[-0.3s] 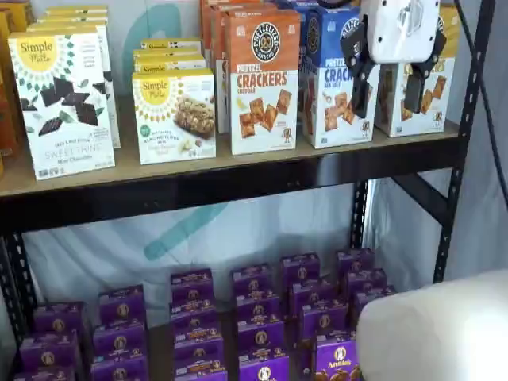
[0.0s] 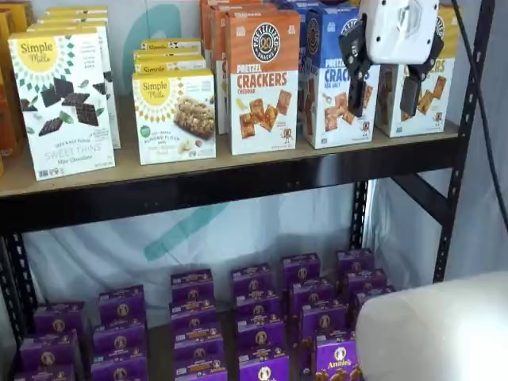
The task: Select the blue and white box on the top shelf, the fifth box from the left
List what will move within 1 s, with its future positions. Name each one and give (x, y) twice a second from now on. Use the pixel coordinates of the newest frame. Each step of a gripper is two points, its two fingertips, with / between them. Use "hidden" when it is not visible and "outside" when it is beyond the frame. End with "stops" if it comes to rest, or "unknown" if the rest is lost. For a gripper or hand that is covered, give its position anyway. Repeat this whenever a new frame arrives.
robot gripper: (356, 116)/(408, 113) (352, 111)/(405, 106) (339, 86)/(387, 84)

